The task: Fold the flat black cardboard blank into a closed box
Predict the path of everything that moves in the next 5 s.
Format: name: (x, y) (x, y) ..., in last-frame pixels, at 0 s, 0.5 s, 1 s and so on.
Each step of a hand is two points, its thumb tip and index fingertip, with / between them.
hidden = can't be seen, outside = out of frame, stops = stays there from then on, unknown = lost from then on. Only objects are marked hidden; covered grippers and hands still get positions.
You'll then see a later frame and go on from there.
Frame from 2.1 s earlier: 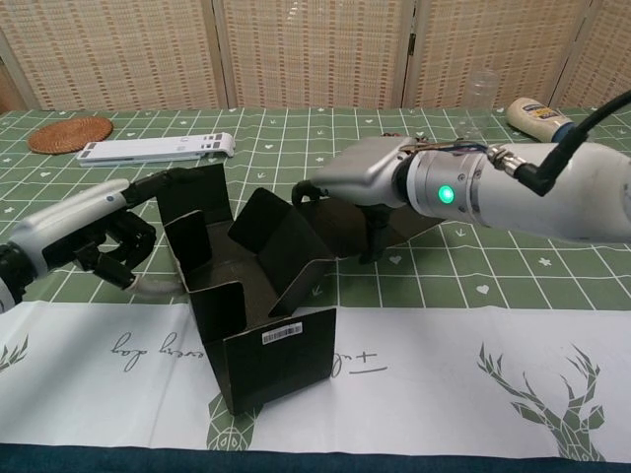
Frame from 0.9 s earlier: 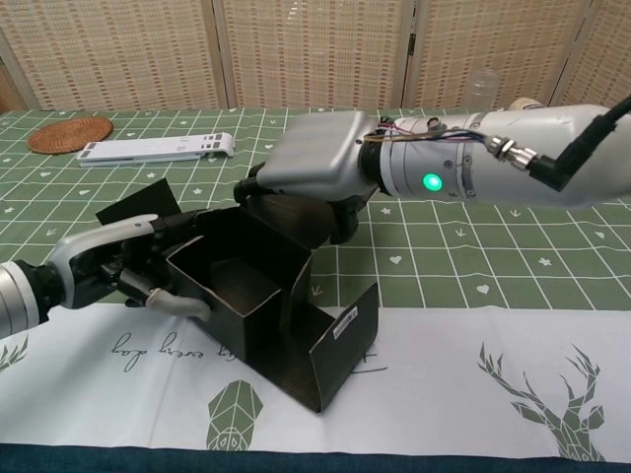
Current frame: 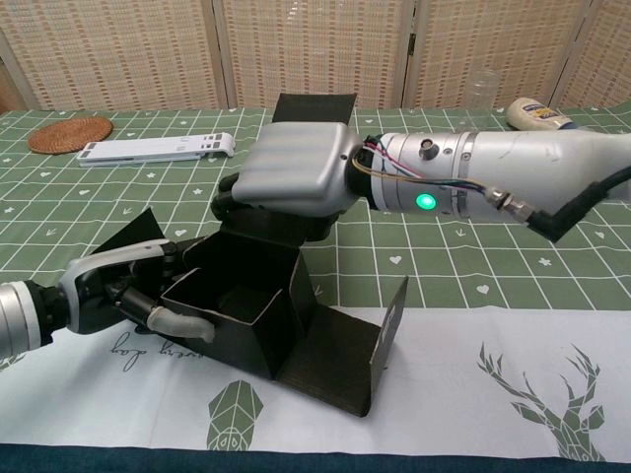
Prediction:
black cardboard box: (266, 279) (266, 280) (266, 276) (241, 250) (209, 197) (177, 140) (179, 136) (181, 152) (190, 186) (206, 229) (221, 254)
left robot hand: (212, 333)/(221, 242) (214, 331)/(223, 246) (216, 324)/(223, 241) (196, 290)/(201, 219) (161, 227)/(159, 180) (133, 153)/(128, 133) (128, 136)/(126, 123) (128, 165)/(123, 139) (148, 218)/(149, 166) (171, 273)/(179, 196) (186, 305)/(201, 219)
right robot hand: (310, 237)/(218, 214) (310, 241)/(200, 201) (310, 254)/(193, 183) (320, 212)/(208, 109) (374, 197)/(277, 70) (373, 215)/(287, 83) (304, 206)/(226, 54) (263, 197)/(166, 31) (260, 234)/(156, 99) (265, 272)/(160, 162) (268, 294)/(165, 203)

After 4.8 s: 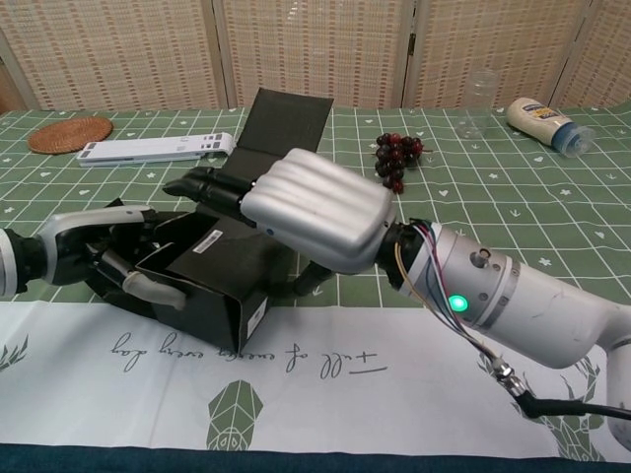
black cardboard box: (219, 251) (223, 257) (227, 262) (230, 264) (232, 264) (234, 265) (235, 266) (237, 261) (240, 262) (241, 261) (238, 256)
left robot hand: (183, 302)/(197, 217) (190, 311)/(206, 222) (194, 318)/(212, 225) (196, 320)/(215, 227) (198, 321)/(217, 228) (200, 322)/(218, 229) (203, 321)/(219, 231) (204, 318)/(219, 228) (196, 306)/(224, 215) (179, 288)/(214, 196) (147, 263)/(180, 169)
right robot hand: (270, 290)/(165, 188) (264, 301)/(167, 225) (262, 312)/(172, 246) (261, 313)/(180, 254) (263, 313)/(198, 268) (267, 316)/(216, 283) (262, 309)/(219, 289) (266, 305)/(227, 286) (306, 296)/(232, 237) (358, 289)/(267, 206) (385, 276)/(304, 197)

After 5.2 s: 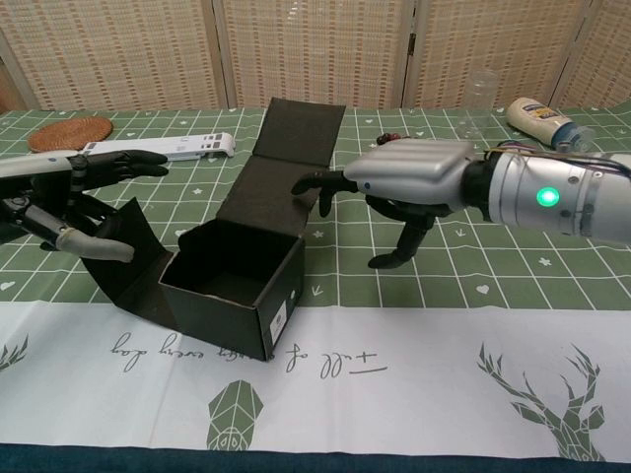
black cardboard box: (237, 252) (212, 254) (207, 254) (207, 254) (199, 256) (225, 211) (267, 144) (265, 148) (258, 169) (253, 200) (255, 228)
left robot hand: (133, 254)/(167, 159) (120, 248)/(154, 155) (122, 250)/(157, 156) (124, 250)/(159, 157) (113, 238)/(148, 144) (85, 205)/(109, 107) (64, 187)/(66, 80) (122, 188)/(100, 69) (150, 180)/(154, 57) (174, 207)/(190, 86) (194, 256)/(229, 161)
right robot hand: (370, 264)/(293, 190) (318, 249)/(251, 175) (315, 276)/(265, 183) (291, 307)/(270, 210) (266, 312)/(264, 214) (278, 267)/(292, 184) (313, 205)/(342, 141) (312, 210)/(344, 148) (299, 233)/(331, 166) (287, 259)/(313, 184) (285, 292)/(305, 210)

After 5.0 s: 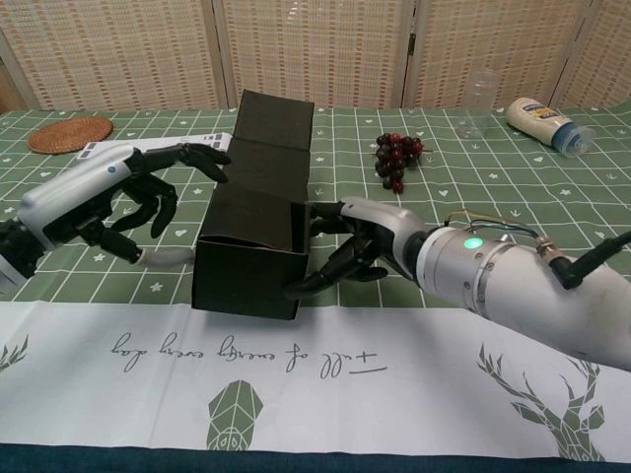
black cardboard box: (255, 228) (259, 238) (268, 236) (272, 244) (272, 241) (270, 233) (268, 225) (272, 216) (283, 218) (287, 229) (287, 229)
left robot hand: (194, 256)/(229, 161) (203, 283)/(242, 217) (213, 279)/(245, 235) (224, 295)/(247, 254) (224, 290)/(246, 248) (215, 293)/(247, 229) (198, 295)/(241, 194) (179, 265)/(213, 148) (166, 248)/(184, 137) (156, 252)/(167, 151) (162, 284)/(180, 189)
right robot hand: (285, 292)/(305, 210) (292, 307)/(307, 222) (300, 313)/(312, 224) (307, 318)/(309, 223) (306, 315)/(309, 220) (302, 307)/(309, 213) (302, 296)/(311, 205) (312, 282)/(314, 195) (326, 282)/(324, 195) (337, 305)/(332, 206) (372, 220)/(365, 115)

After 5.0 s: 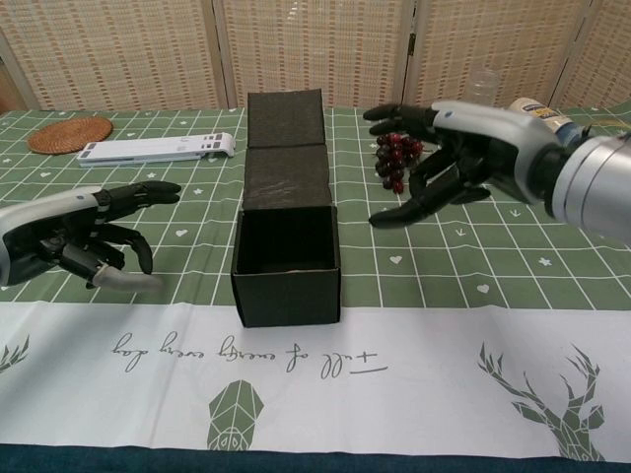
black cardboard box: (287, 229) (290, 229) (297, 228) (299, 227) (302, 221) (295, 203) (302, 193) (308, 187) (292, 219) (274, 236) (255, 239)
left robot hand: (162, 284)/(180, 189) (230, 315)/(242, 213) (255, 296)/(255, 206) (263, 289)/(260, 202) (272, 287)/(260, 200) (256, 266)/(250, 183) (255, 255)/(253, 168) (258, 264)/(261, 172) (252, 267)/(250, 181) (241, 261)/(225, 182) (207, 261)/(217, 179)
right robot hand: (372, 220)/(365, 115) (392, 151)/(394, 45) (404, 155)/(402, 50) (408, 158)/(405, 56) (414, 165)/(415, 69) (415, 189)/(421, 106) (385, 169)/(388, 106) (347, 133)/(340, 84) (299, 116)/(288, 69) (247, 191)/(246, 106) (259, 230)/(232, 146)

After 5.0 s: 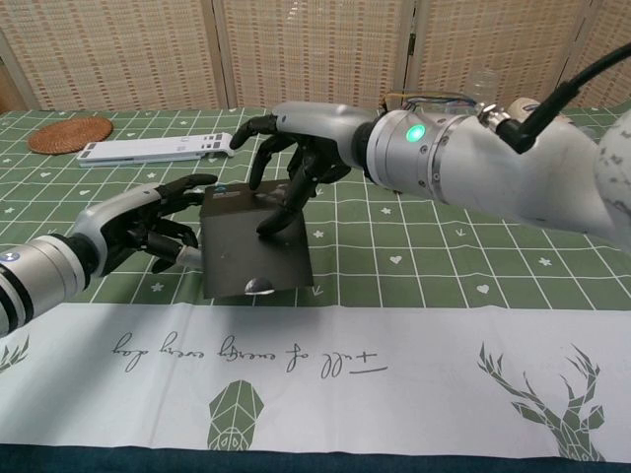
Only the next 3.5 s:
left robot hand: (207, 261)/(217, 179) (200, 263)/(203, 178) (152, 239)/(154, 149) (129, 223)/(133, 129) (122, 216)/(125, 123) (117, 212)/(120, 121) (101, 193)/(104, 89) (20, 180)/(26, 78)
right robot hand: (259, 230)/(232, 146) (258, 240)/(229, 159) (269, 252)/(227, 174) (280, 255)/(234, 192) (279, 247)/(242, 203) (280, 243)/(244, 206) (319, 201)/(282, 158) (512, 174)/(469, 127)

